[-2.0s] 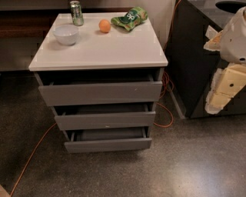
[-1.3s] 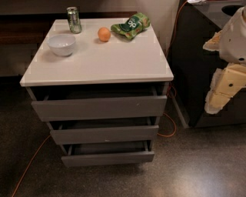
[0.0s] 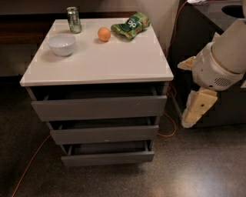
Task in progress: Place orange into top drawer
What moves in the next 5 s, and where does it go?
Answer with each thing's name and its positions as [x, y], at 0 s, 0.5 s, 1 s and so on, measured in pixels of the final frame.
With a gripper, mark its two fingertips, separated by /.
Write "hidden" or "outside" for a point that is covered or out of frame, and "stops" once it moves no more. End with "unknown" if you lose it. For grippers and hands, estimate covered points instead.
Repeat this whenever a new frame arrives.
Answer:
grey drawer: [101, 85] [101, 85] [101, 85] [101, 85] [101, 85] [101, 85] [101, 85] [101, 89] [101, 93] [101, 98] [100, 105]
robot gripper: [178, 66]/[186, 126] [158, 81]/[167, 138] [141, 95]/[151, 147] [136, 95]/[145, 142] [134, 92]/[141, 135] [131, 94]/[135, 126] [127, 95]/[129, 117] [127, 99]/[129, 116] [128, 104]/[128, 114] [128, 111]/[129, 120] [128, 120]/[129, 128]

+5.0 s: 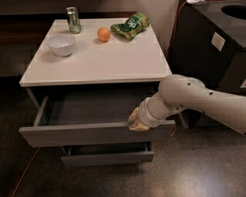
grey drawer: [100, 105] [100, 106] [99, 108] [99, 111] [99, 114] [99, 120] [99, 123] stops
robot gripper: [128, 120]/[129, 128] [128, 122]/[129, 129] [128, 124]/[129, 132] [128, 128]/[129, 136] [128, 131]/[128, 140] [127, 137]/[128, 148] [127, 141]/[127, 152] [126, 143]/[126, 154] [123, 147]/[124, 160] [120, 122]/[127, 166] [118, 99]/[128, 154]

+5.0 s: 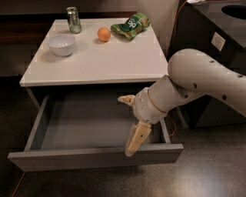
robot gripper: [118, 99]/[128, 154] [113, 79]/[116, 130] [109, 57]/[102, 103] [109, 45]/[96, 87] [110, 42]/[95, 83] [111, 33]/[95, 72] [112, 29]/[94, 61] [112, 28]/[94, 53] [110, 28]/[95, 50] [108, 27]/[93, 46] [105, 26]/[92, 43]

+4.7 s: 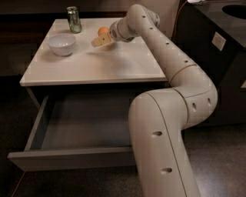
orange: [104, 34] [104, 34] [104, 34] [104, 33] [102, 28] [103, 15] [105, 8] [97, 33] [86, 69] [84, 83] [84, 92]
robot gripper: [107, 26]/[93, 44] [104, 25]/[91, 42] [104, 27]/[96, 39] [104, 29]/[100, 36] [103, 23]/[99, 31] [105, 11]/[99, 19] [107, 3]/[100, 13] [100, 28]/[93, 39] [89, 64]/[84, 74] [86, 78]/[82, 88] [86, 87]/[83, 97]

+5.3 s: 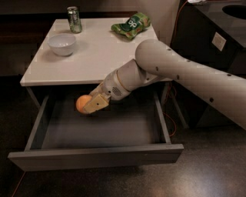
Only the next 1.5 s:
orange: [85, 104] [93, 118] [98, 124] [101, 126]
robot gripper: [87, 99]/[85, 110] [94, 113]/[92, 124] [99, 118]/[98, 130] [102, 120]/[100, 132]

